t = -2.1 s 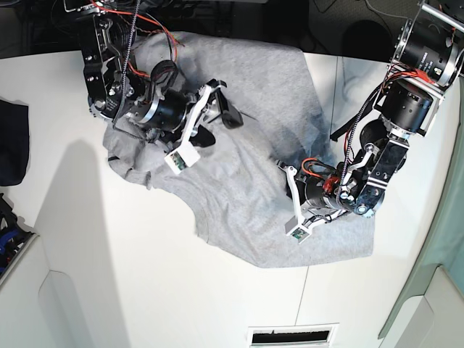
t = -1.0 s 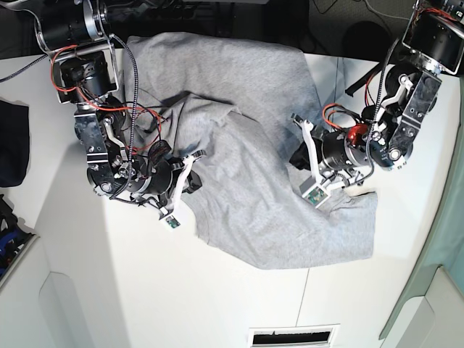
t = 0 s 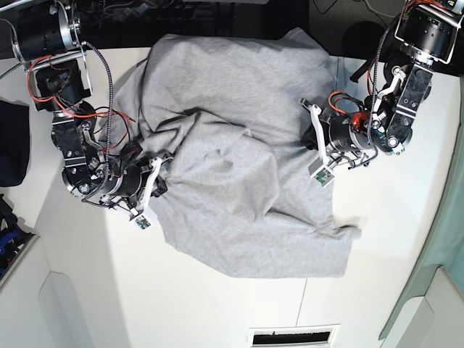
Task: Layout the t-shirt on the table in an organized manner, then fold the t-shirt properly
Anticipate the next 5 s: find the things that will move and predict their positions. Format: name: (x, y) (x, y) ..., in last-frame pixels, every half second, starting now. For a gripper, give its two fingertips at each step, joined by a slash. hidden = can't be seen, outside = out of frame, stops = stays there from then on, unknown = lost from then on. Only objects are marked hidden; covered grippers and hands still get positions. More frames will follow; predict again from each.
grey t-shirt: (236, 153) (220, 156) (216, 155) (216, 155) (224, 162) (212, 167) (208, 168) (209, 168) (228, 174) (242, 170) (244, 165)
robot's left gripper: (297, 137)/(294, 134) (330, 183)/(327, 180) (309, 166)/(306, 163) (292, 113)/(289, 110) (329, 164)/(326, 162) (379, 209)/(376, 207) (308, 207)/(306, 203) (264, 107)/(263, 106) (325, 136)/(324, 135) (388, 160)/(387, 159) (365, 175)/(364, 173)
robot's right gripper: (165, 193)/(164, 193) (126, 194)/(126, 194) (127, 192)/(127, 193) (127, 191)/(127, 192) (124, 191)/(124, 191) (83, 185)/(82, 185) (95, 188)/(95, 188) (105, 188)/(105, 188) (107, 188)/(107, 189) (94, 189)/(93, 189) (75, 221)/(75, 221)

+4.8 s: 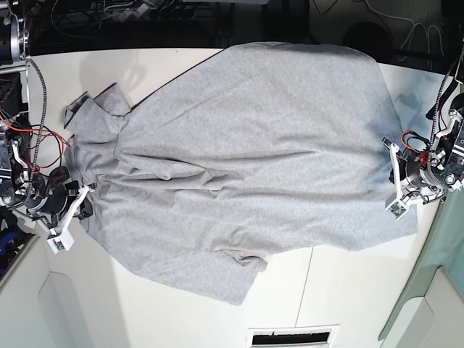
grey t-shirt: (244, 165) (244, 165) (244, 183) (249, 181) (250, 179) (246, 178) (228, 174) (208, 171) (200, 169) stops
robot's left gripper: (384, 176)/(383, 175) (330, 118)/(329, 117) (353, 142)/(352, 141) (376, 147)/(374, 146) (368, 171)/(363, 166) (326, 134)/(321, 128) (297, 110)/(292, 104) (309, 137)/(302, 128) (371, 135)/(359, 126) (363, 151)/(351, 146) (346, 154)/(334, 149)
robot's right gripper: (90, 217)/(90, 217) (80, 180)/(80, 180) (84, 160)/(83, 160) (67, 187)/(67, 187) (81, 214)/(81, 214) (142, 202)/(141, 202) (81, 195)/(81, 195) (62, 215)/(62, 215) (70, 130)/(69, 130) (66, 149)/(66, 149) (72, 156)/(72, 156)

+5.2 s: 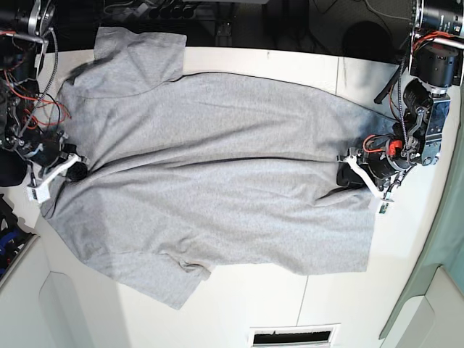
robot's left gripper: (340, 172)/(328, 168) (342, 190)/(329, 187) (357, 197)/(345, 191) (418, 163)/(401, 158) (412, 127)/(395, 123) (404, 121)/(386, 118) (419, 145)/(401, 145) (403, 139)/(387, 140) (358, 125)/(356, 125) (371, 94)/(369, 93) (395, 118)/(394, 117)
robot's right gripper: (83, 172)/(82, 172) (88, 200)/(88, 200) (73, 214)/(72, 214) (40, 125)/(38, 124) (49, 87)/(38, 84) (97, 80)/(85, 79) (124, 80)/(113, 78) (128, 81)/(116, 79) (123, 76)/(123, 76) (89, 80)/(88, 80) (62, 102)/(61, 102)

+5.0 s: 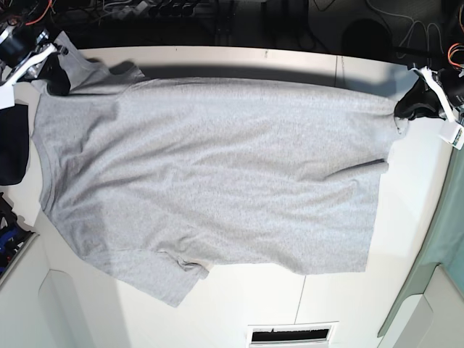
grey t-shirt: (202, 172) (201, 196) (202, 196) (202, 196) (202, 196) (202, 198) (205, 198) (210, 183) (211, 164) stops
robot's left gripper: (395, 114)/(394, 113) (384, 159)/(383, 158) (384, 155)/(373, 150) (403, 155)/(391, 152) (385, 126)/(370, 125) (378, 138)/(363, 143) (365, 161)/(365, 162) (384, 122)/(383, 122) (392, 104)/(392, 104) (390, 95)/(385, 95) (385, 97)/(375, 96)
robot's right gripper: (63, 97)/(62, 97) (61, 176)/(61, 176) (81, 181)/(63, 176) (48, 124)/(35, 115) (57, 122)/(42, 113) (79, 134)/(63, 125) (79, 154)/(72, 149) (69, 130)/(68, 129) (61, 100)/(60, 100) (61, 90)/(60, 90) (44, 98)/(34, 95)

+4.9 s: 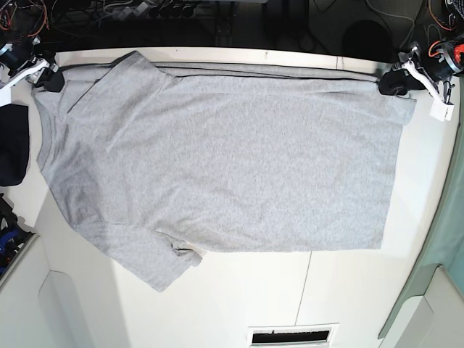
grey t-shirt: (210, 162) (210, 162) (210, 162) (210, 162) (210, 162) (209, 163) (208, 164) (208, 166) (206, 147) (205, 142) (205, 141)
robot's left gripper: (386, 93)/(376, 92) (398, 118)/(386, 114) (405, 134)/(390, 129) (401, 164)/(383, 160) (415, 216)/(398, 220) (390, 203)/(374, 207) (369, 209)/(356, 212) (365, 223)/(364, 223) (379, 200)/(378, 200) (376, 163)/(365, 161) (391, 191)/(379, 190)
robot's right gripper: (56, 94)/(46, 90) (8, 151)/outside (27, 231)/(16, 226) (50, 197)/(37, 190) (61, 198)/(47, 192) (59, 198)/(46, 191) (61, 200)/(48, 193) (50, 209)/(49, 209) (33, 172)/(32, 172) (40, 168)/(26, 165) (37, 222)/(22, 215)

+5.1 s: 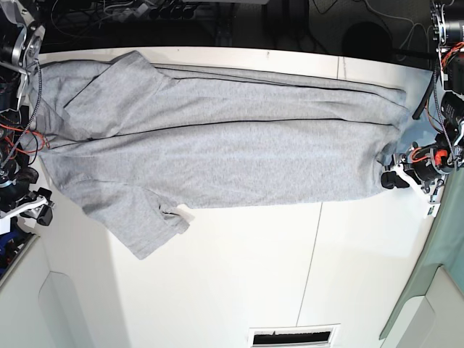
grey t-shirt: (205, 141) (207, 142) (208, 142) (208, 130) (207, 116) (202, 109) (201, 107) (202, 107) stops
robot's left gripper: (391, 186)/(378, 186) (376, 180)/(365, 181) (375, 182)/(374, 182) (396, 180)/(395, 180) (402, 162)/(401, 162) (394, 134)/(393, 133) (396, 128)/(391, 125) (397, 140)/(389, 136) (418, 164)/(407, 161) (404, 151)/(387, 149) (398, 147)/(381, 146)
robot's right gripper: (44, 225)/(29, 218) (94, 210)/(79, 205) (101, 214)/(99, 214) (71, 200)/(69, 200) (71, 162)/(69, 162) (58, 129)/(56, 129) (66, 113)/(64, 113) (82, 102)/(65, 102) (62, 143)/(49, 145) (98, 106)/(98, 106) (102, 105)/(102, 105)

